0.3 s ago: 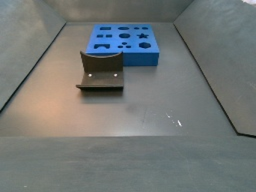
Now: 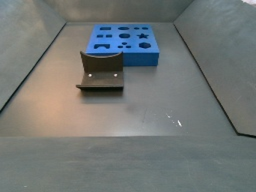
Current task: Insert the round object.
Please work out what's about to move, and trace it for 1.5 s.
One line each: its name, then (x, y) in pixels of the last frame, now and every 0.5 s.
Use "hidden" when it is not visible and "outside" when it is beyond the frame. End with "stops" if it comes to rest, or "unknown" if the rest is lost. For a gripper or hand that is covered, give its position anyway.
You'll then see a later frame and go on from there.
brown cylindrical peg: hidden (124, 4) (125, 18) (125, 22)

